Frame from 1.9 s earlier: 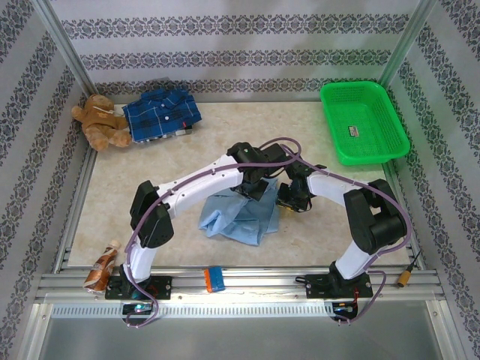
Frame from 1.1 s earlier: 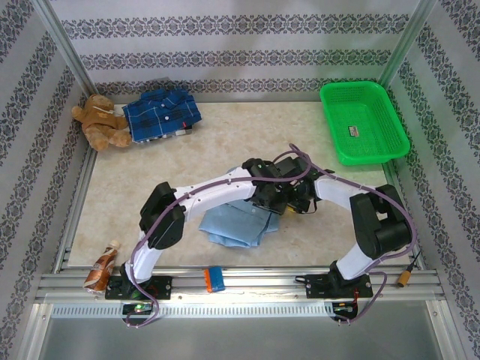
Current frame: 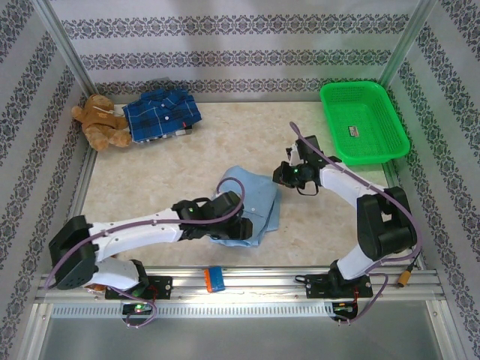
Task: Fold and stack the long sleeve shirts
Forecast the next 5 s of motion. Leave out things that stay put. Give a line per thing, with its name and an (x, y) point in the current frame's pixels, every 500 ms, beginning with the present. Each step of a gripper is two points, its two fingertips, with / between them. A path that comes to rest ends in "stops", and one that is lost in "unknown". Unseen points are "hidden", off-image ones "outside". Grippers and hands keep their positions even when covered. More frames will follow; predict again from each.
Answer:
light blue collared shirt: (243, 207) (244, 202) (244, 202) (244, 202) (243, 201) (245, 199) (298, 159) (278, 182) (269, 190) (264, 194) (263, 193)
robot's left gripper: (236, 230)/(249, 231) (241, 246)/(253, 248) (250, 241)/(265, 244) (211, 184)/(231, 179) (203, 190)/(224, 187) (192, 188)/(215, 184) (178, 165)/(203, 161) (179, 171)/(204, 168) (165, 181)/(190, 175) (177, 186)/(201, 176) (233, 202)/(244, 197)
robot's right gripper: (274, 179)/(276, 180) (269, 167)/(269, 168) (265, 167)/(275, 171) (268, 183)/(288, 185) (262, 201)/(282, 202) (267, 199)/(269, 199) (305, 155)/(306, 155) (279, 176)/(280, 175) (235, 211)/(244, 201) (253, 191)/(268, 189) (288, 189)/(291, 190)

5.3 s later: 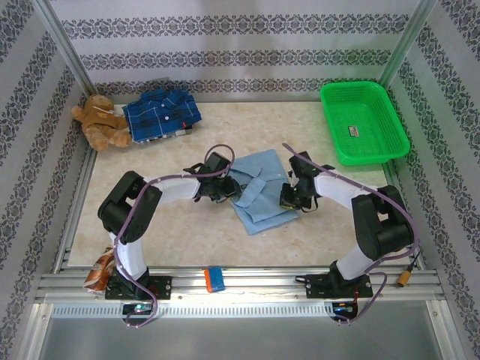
light blue collared shirt: (263, 192) (250, 194) (243, 196) (243, 196) (243, 196) (250, 193) (253, 190) (235, 162) (217, 127) (202, 93) (176, 80)
robot's left gripper: (232, 195)/(238, 192) (242, 165)/(247, 165) (227, 138)/(244, 134) (182, 177)/(202, 168) (200, 204)/(221, 196) (217, 196)/(230, 191) (225, 187)/(225, 187) (217, 150)/(217, 150) (202, 101)/(203, 101) (184, 80)/(185, 80) (163, 62)/(164, 62)
robot's right gripper: (282, 204)/(285, 205) (232, 219)/(236, 221) (216, 195)/(223, 207) (251, 183)/(272, 191) (264, 198)/(287, 200) (267, 202)/(290, 204) (270, 202)/(292, 204) (273, 195)/(295, 199) (270, 188)/(293, 193) (265, 183)/(288, 188) (260, 178)/(283, 184)

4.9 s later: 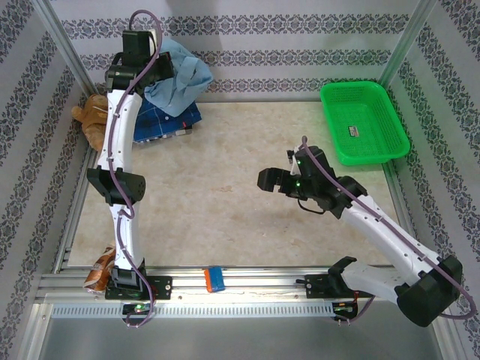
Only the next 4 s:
light blue collared shirt: (177, 79) (173, 84) (164, 92) (155, 102) (154, 103) stops
robot's left gripper: (165, 65)/(166, 65) (156, 61)/(157, 61) (130, 78)/(131, 77) (125, 101)/(125, 101) (104, 110)/(122, 92) (104, 104)/(126, 88) (130, 158)/(159, 155) (138, 182)/(164, 181) (146, 169)/(171, 170)
robot's right gripper: (261, 180)/(284, 185) (258, 177)/(281, 183) (249, 175)/(272, 182) (229, 160)/(252, 166) (231, 161)/(255, 166) (284, 170)/(308, 177) (312, 190)/(340, 196) (326, 184)/(354, 189) (322, 173)/(348, 178)

